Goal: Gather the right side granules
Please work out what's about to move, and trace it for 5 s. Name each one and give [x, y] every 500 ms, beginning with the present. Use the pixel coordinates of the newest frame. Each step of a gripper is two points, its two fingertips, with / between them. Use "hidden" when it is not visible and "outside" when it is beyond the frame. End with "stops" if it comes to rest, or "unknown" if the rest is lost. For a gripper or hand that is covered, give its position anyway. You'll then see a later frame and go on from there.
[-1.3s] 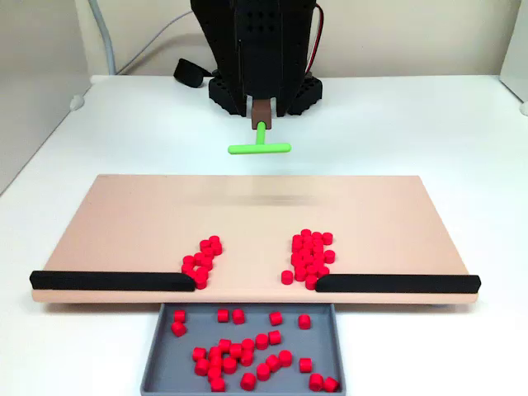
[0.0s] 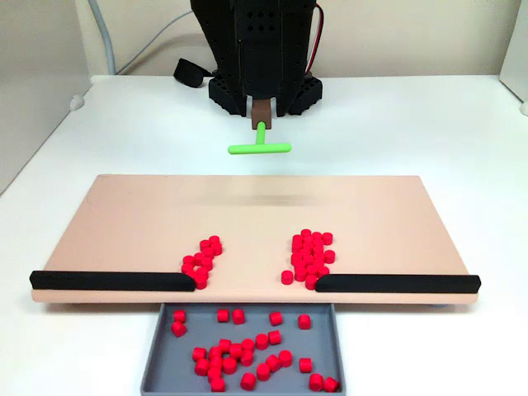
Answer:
green T-shaped sweeper with brown grip: [261, 131] [261, 131] [261, 131] [256, 132] [205, 139] [149, 149] [129, 161] [121, 174] [124, 192] [126, 210] [130, 227]
gripper: [250, 112]/[262, 112] [250, 112]/[262, 112] [250, 112]/[262, 112] [248, 112]/[260, 112] [199, 121]/[211, 121] [128, 131]/[140, 130] [107, 149]/[117, 145] [77, 169]/[86, 163] [69, 197]/[78, 191] [77, 215]/[86, 208] [85, 230]/[93, 223]

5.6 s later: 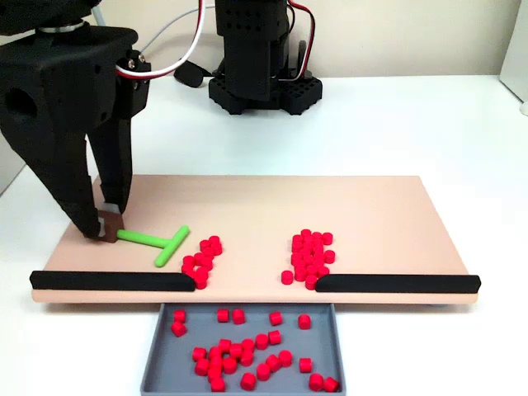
green T-shaped sweeper with brown grip: [140, 238] [139, 239] [150, 243] [159, 246] [165, 245] [177, 244] [188, 246] [192, 244] [194, 242] [164, 190] [224, 131]
red granule: [214, 241] [214, 241] [214, 241] [216, 240] [220, 239] [230, 239] [242, 240] [247, 240] [251, 240] stops
red granule: [205, 246] [205, 246] [205, 246] [210, 246] [216, 246] [226, 245] [238, 246] [244, 247] [248, 247] stops
red granule: [216, 248] [216, 248] [216, 248] [220, 247] [226, 247] [236, 249] [247, 251] [252, 252] [255, 253] stops
red granule: [208, 253] [208, 253] [208, 253] [212, 253] [216, 253] [223, 253] [234, 253] [239, 254] [243, 255] stops
red granule: [199, 259] [199, 259] [199, 259] [203, 257] [208, 257] [217, 258] [229, 260] [234, 261] [238, 261] stops
red granule: [206, 264] [206, 264] [206, 264] [210, 264] [214, 264] [224, 265] [235, 266] [241, 267] [244, 268] stops
red granule: [189, 262] [189, 262] [189, 262] [196, 263] [202, 264] [212, 265] [224, 267] [229, 268] [233, 269] stops
red granule: [187, 270] [187, 270] [187, 270] [191, 270] [197, 270] [207, 273] [219, 274] [225, 275] [229, 275] stops
red granule: [202, 273] [202, 273] [202, 273] [203, 273] [207, 274] [216, 277] [227, 281] [230, 282] stops
red granule: [200, 282] [200, 282] [200, 282] [201, 283] [203, 284] [203, 331] [212, 339] stops
gripper: [97, 236]/[105, 229] [96, 239]/[104, 232] [108, 242]/[116, 235] [118, 244]/[126, 237] [123, 244]/[131, 236] [135, 245]/[142, 238] [147, 246]/[155, 239] [155, 247]/[162, 240] [158, 247]/[165, 239] [114, 189]/[125, 184] [235, 82]/[248, 82]

